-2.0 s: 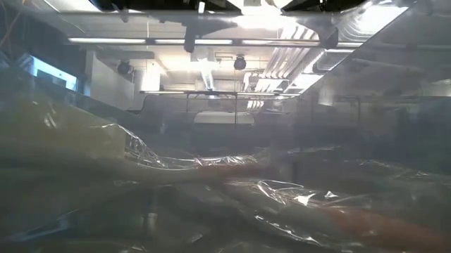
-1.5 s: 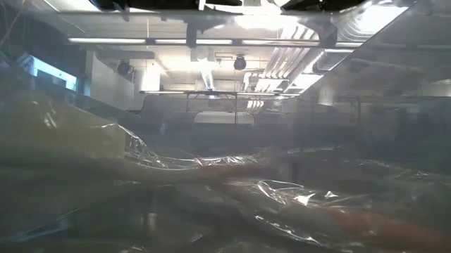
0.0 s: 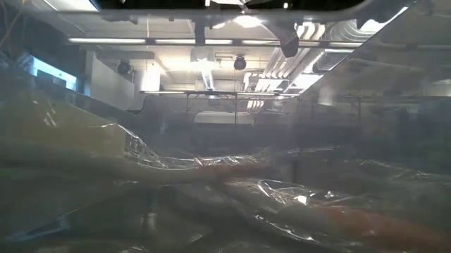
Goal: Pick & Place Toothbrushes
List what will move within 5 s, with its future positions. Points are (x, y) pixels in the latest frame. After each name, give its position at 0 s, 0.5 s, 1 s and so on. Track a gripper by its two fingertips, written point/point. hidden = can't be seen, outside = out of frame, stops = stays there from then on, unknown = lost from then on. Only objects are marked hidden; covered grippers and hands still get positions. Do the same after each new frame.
plastic-wrapped orange and white toothbrush: (258, 15) (258, 15) (259, 17) (256, 7) hidden hidden hidden hidden hidden hidden (191, 105)
robot's left gripper: (245, 8)/outside (246, 7)/(246, 6) (246, 6)/(246, 5) outside outside outside outside outside (223, 30)/(223, 30) (212, 56)/(212, 55) (208, 68)/(226, 54)
robot's right gripper: (245, 7)/(245, 9) (245, 8)/(245, 10) outside/(246, 7) outside/(260, 4) (275, 5)/(270, 29) outside/(280, 19) outside/(280, 23) (285, 11)/(279, 36) (284, 15)/(278, 39) (284, 23)/(278, 46) (281, 28)/(278, 51)

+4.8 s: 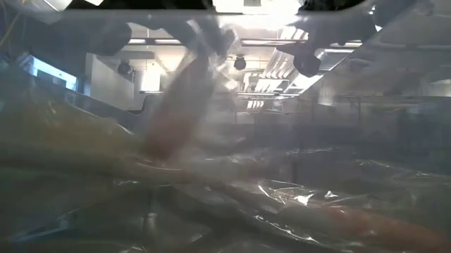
plastic-wrapped orange and white toothbrush: (187, 91) (195, 126) (203, 162) (211, 197) stops
robot's left gripper: (215, 64)/(220, 59) (199, 76)/(231, 51) (215, 60)/(238, 39) (243, 22)/(248, 15) (267, 34)/(268, 33) (265, 44)/(265, 43) (244, 28)/(244, 27) (215, 23)/(215, 22) (188, 20)/(188, 19) (181, 27)/(182, 26) (181, 28)/(181, 27)
robot's right gripper: (282, 25)/(278, 48) (282, 28)/(278, 50) (285, 27)/(280, 50) (293, 36)/(290, 60) (290, 41)/(289, 65) (288, 45)/(288, 67) (287, 50)/(288, 72) (283, 57)/(286, 77) (279, 59)/(283, 77) (281, 54)/(285, 75) (306, 30)/(307, 55)

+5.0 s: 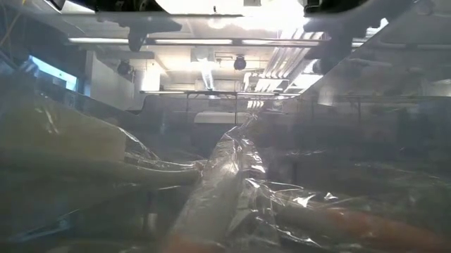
robot's left gripper: (181, 28)/(181, 27) (181, 28)/(182, 27) (180, 31)/(180, 30) (179, 33)/(179, 32) (178, 34)/(178, 33) (174, 42)/(175, 41) (170, 50)/(170, 49) (168, 53)/(168, 52) stops
robot's right gripper: (306, 30)/(307, 55) (300, 47)/(300, 50) (288, 17)/(288, 18) (349, 33)/(349, 33) (393, 77)/(393, 78) (397, 79)/(414, 89) (431, 124)/outside (438, 180)/outside (450, 198)/outside (443, 175)/(443, 175) (414, 90)/(415, 90)

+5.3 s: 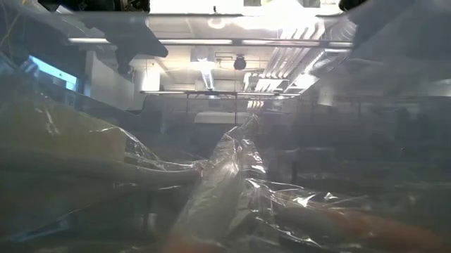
robot's right gripper: (351, 58)/(351, 58) (295, 66)/(295, 66) (292, 84)/(292, 84) (292, 92)/(292, 92) (292, 120)/(292, 120) (290, 129)/(291, 129) (288, 130)/(297, 130) (281, 107)/(287, 110) (272, 81)/(276, 87) (271, 66)/(275, 74) (287, 43)/(292, 55)

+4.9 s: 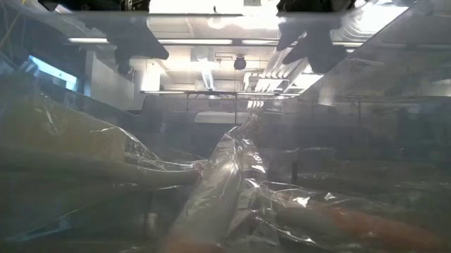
robot's left gripper: (168, 56)/(168, 56) (168, 57)/(168, 56) (167, 57)/(167, 56) (159, 68)/(159, 67) stops
robot's right gripper: (281, 50)/(286, 60) (306, 23)/(314, 36) (297, 1)/(300, 7) outside (361, 64)/(362, 64) (357, 137)/(357, 137) (362, 172)/(362, 172) (379, 177)/(379, 177) (355, 115)/(355, 115) (375, 120)/(376, 120) (375, 154)/(393, 158)

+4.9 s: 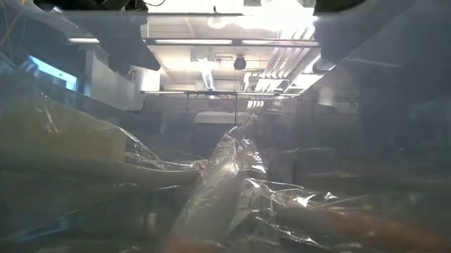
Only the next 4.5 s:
grey-white toothbrush: hidden hidden hidden hidden hidden (319, 52) (283, 58) (258, 59) (247, 52) (236, 45)
robot's left gripper: (160, 68)/(160, 67) (160, 68)/(160, 67) (159, 68)/(160, 67) (159, 68)/(160, 67) (160, 67)/(160, 67) (172, 47)/(172, 46) (180, 40)/(180, 39) (186, 36)/(186, 35) (198, 34)/(198, 33) (199, 29)/(199, 28)
robot's right gripper: (374, 142)/(390, 148) (380, 190)/(396, 190) (384, 192)/(387, 192) (385, 174)/(386, 174) (376, 103)/(376, 103) (321, 52)/(322, 52) (285, 61)/(286, 61) (249, 60)/(249, 60) (228, 37)/(229, 37) (229, 38)/(230, 39)

